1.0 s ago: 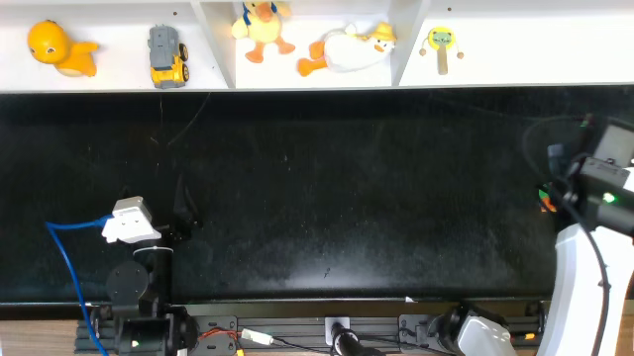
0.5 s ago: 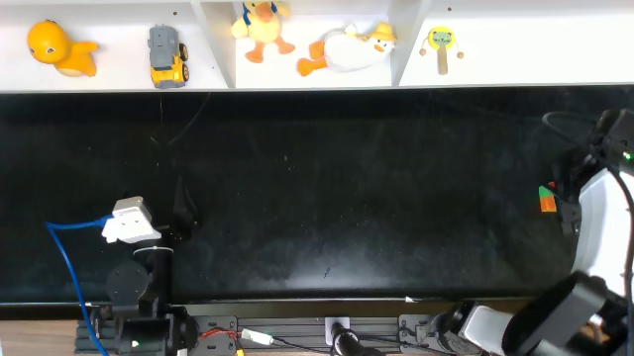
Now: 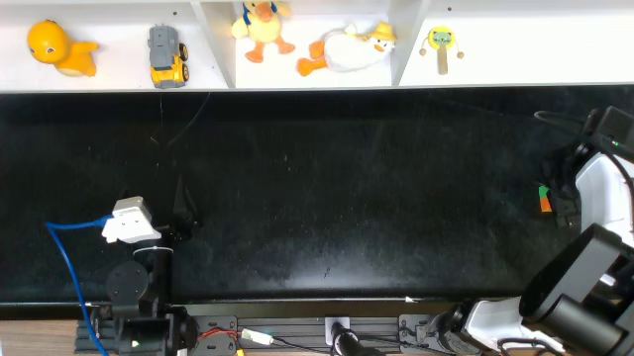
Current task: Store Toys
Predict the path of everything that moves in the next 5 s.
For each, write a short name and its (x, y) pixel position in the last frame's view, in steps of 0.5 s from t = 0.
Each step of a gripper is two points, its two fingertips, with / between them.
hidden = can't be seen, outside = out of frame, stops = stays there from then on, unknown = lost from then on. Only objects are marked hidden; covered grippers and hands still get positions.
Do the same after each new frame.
Rubik's cube: (552, 197) (552, 197) (550, 197) (559, 187) (598, 125) (597, 81) (571, 50) (553, 40) (541, 43) (528, 46) (528, 46)
right gripper: (542, 171)/(557, 220) (538, 176)/(555, 216) (541, 182)/(555, 212) (552, 174)/(567, 201) (585, 119)/(611, 133) (581, 78)/(613, 85) (553, 47)/(588, 51) (532, 36)/(571, 37) (514, 39)/(561, 36) (497, 43)/(551, 36) (498, 86)/(545, 82)

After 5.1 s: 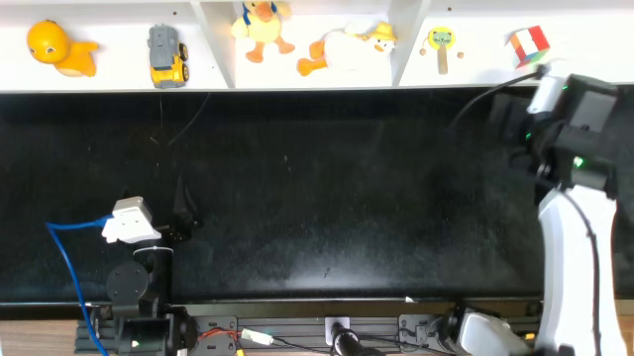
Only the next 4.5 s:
right gripper: (498, 95)/(544, 91) (447, 147)/(481, 158) (436, 165)/(464, 186) (434, 167)/(473, 175) (428, 172)/(488, 163) (425, 178)/(477, 181) stops

